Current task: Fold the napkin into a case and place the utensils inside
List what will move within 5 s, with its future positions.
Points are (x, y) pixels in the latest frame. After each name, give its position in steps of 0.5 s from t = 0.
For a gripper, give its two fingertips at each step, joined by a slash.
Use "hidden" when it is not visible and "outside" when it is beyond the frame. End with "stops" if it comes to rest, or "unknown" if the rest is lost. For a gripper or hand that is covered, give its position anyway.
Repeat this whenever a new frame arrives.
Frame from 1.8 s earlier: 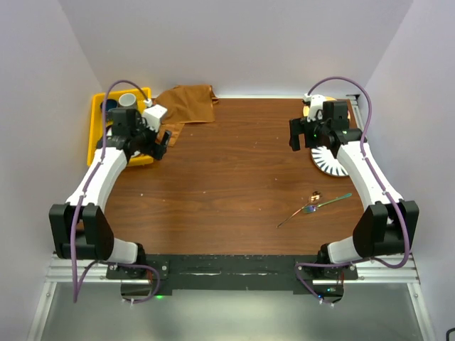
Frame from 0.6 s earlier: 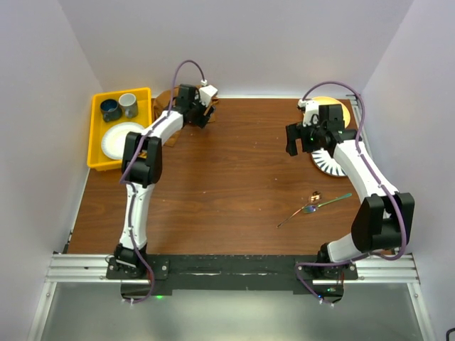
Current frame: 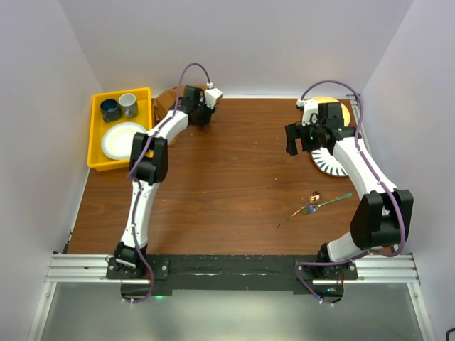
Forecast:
brown cloth napkin: (183, 110) (185, 113) (193, 124) (200, 130) (204, 133) (203, 132) (203, 131) (205, 126) (221, 125) (227, 140) (226, 145)
robot's left gripper: (204, 118)/(209, 122) (211, 125)/(211, 125) (236, 157)/(236, 157) (215, 155)/(217, 158) (171, 156)/(176, 160) (167, 169)/(176, 171) (172, 168)/(182, 170) (181, 168)/(182, 168) (185, 124)/(185, 124) (183, 182)/(184, 188) (182, 186)/(182, 199)
robot's right gripper: (288, 150)/(309, 143) (287, 150)/(308, 143) (285, 150)/(306, 143) (271, 156)/(289, 148) (230, 181)/(236, 169) (236, 187)/(241, 171) (243, 179)/(243, 178) (247, 147)/(247, 147) (279, 111)/(280, 110) (284, 140)/(284, 140) (284, 144)/(284, 144)

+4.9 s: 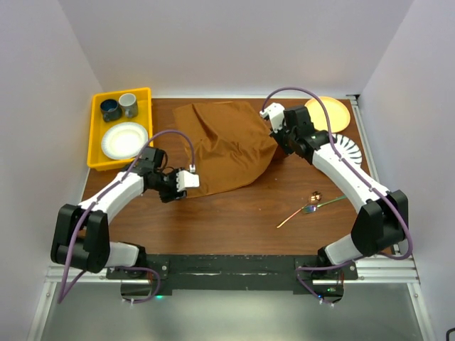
brown cloth napkin: (226, 146) (225, 143) (225, 141) (235, 126) (241, 118) (228, 114) (218, 61) (221, 101) (225, 141) (226, 155) (226, 158)
robot's left gripper: (181, 186)/(181, 198) (193, 192)/(190, 201) (191, 189)/(191, 189) (169, 102)/(169, 102) (146, 66)/(146, 66) (162, 47)/(162, 47) (137, 15)/(137, 15) (174, 145)/(174, 145) (173, 191)/(173, 191) (167, 201)/(167, 210) (172, 172)/(175, 179)
robot's right gripper: (284, 144)/(284, 143) (284, 144)/(284, 144) (284, 143)/(284, 143) (300, 83)/(300, 83) (343, 48)/(343, 48) (297, 46)/(298, 46) (310, 19)/(310, 19) (286, 126)/(286, 125) (285, 171)/(285, 171) (285, 199)/(290, 177) (273, 183)/(280, 170)

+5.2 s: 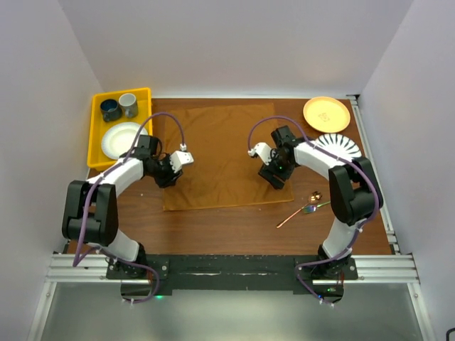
brown cloth napkin: (226, 158) (225, 163) (225, 163) (225, 163) (225, 163) (225, 162) (225, 162) (225, 161) (225, 161) (225, 173) (225, 180)
robot's left gripper: (172, 177)/(175, 184) (168, 189)/(170, 196) (167, 107)/(180, 119) (165, 97)/(176, 100) (165, 105)/(175, 106) (164, 106)/(173, 107) (166, 110)/(174, 112) (170, 111)/(171, 111) (173, 111)/(173, 111) (173, 137)/(173, 137) (164, 172)/(164, 172)
robot's right gripper: (275, 188)/(283, 175) (279, 203)/(287, 188) (260, 122)/(278, 108) (261, 116)/(276, 112) (266, 107)/(277, 106) (272, 109)/(274, 109) (273, 109)/(274, 109) (273, 108)/(273, 108) (272, 102)/(272, 102) (278, 126)/(278, 125) (282, 159)/(282, 159)

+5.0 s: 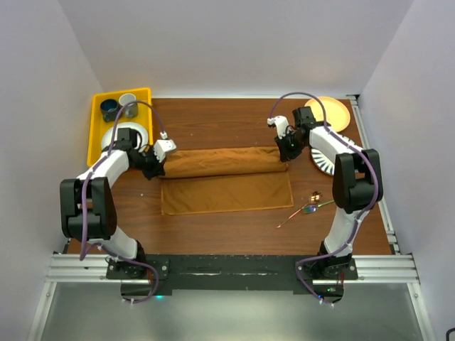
robot's left gripper: (164, 173)/(164, 173) (166, 189)/(166, 189) (165, 197)/(167, 203) (167, 193)/(169, 202) (166, 194)/(168, 204) (165, 200)/(166, 209) (166, 208)/(166, 214) (165, 209)/(165, 213) (164, 209)/(164, 210) (164, 205)/(164, 212) (164, 205)/(164, 212)
robot's right gripper: (282, 160)/(282, 160) (286, 167)/(286, 167) (283, 184)/(292, 174) (282, 181)/(290, 171) (286, 192)/(291, 185) (288, 198)/(292, 191) (283, 203)/(286, 197) (285, 202)/(287, 198) (285, 200)/(287, 196) (288, 202)/(292, 198) (288, 201)/(289, 200)

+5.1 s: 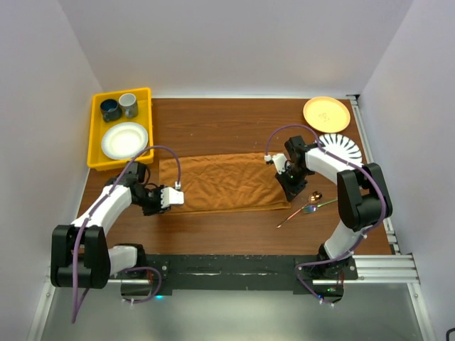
robot's right gripper: (289, 200)/(289, 200) (285, 199)/(291, 193) (280, 202)/(287, 192) (282, 202)/(285, 197) (282, 199)/(282, 199) (282, 200)/(282, 200) (282, 199)/(282, 199) (282, 199)/(282, 199) (283, 201)/(283, 201) (282, 207)/(282, 207) (283, 209)/(283, 209)

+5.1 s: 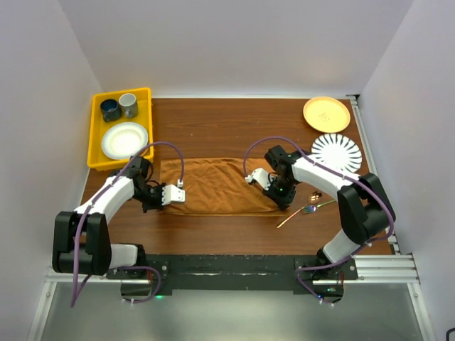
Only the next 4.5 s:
robot's left gripper: (163, 208)/(163, 208) (162, 207)/(162, 212) (170, 190)/(170, 197) (165, 207)/(165, 210) (172, 170)/(176, 193) (192, 134)/(203, 147) (212, 152)/(222, 152) (217, 159)/(225, 154) (204, 155)/(212, 148) (200, 154)/(208, 147)
robot's right gripper: (283, 209)/(283, 209) (280, 219)/(283, 211) (272, 201)/(273, 198) (278, 206)/(280, 204) (264, 185)/(275, 167) (227, 118)/(244, 109) (216, 153)/(229, 157) (220, 154)/(230, 162) (225, 155)/(234, 162) (246, 151)/(254, 159)

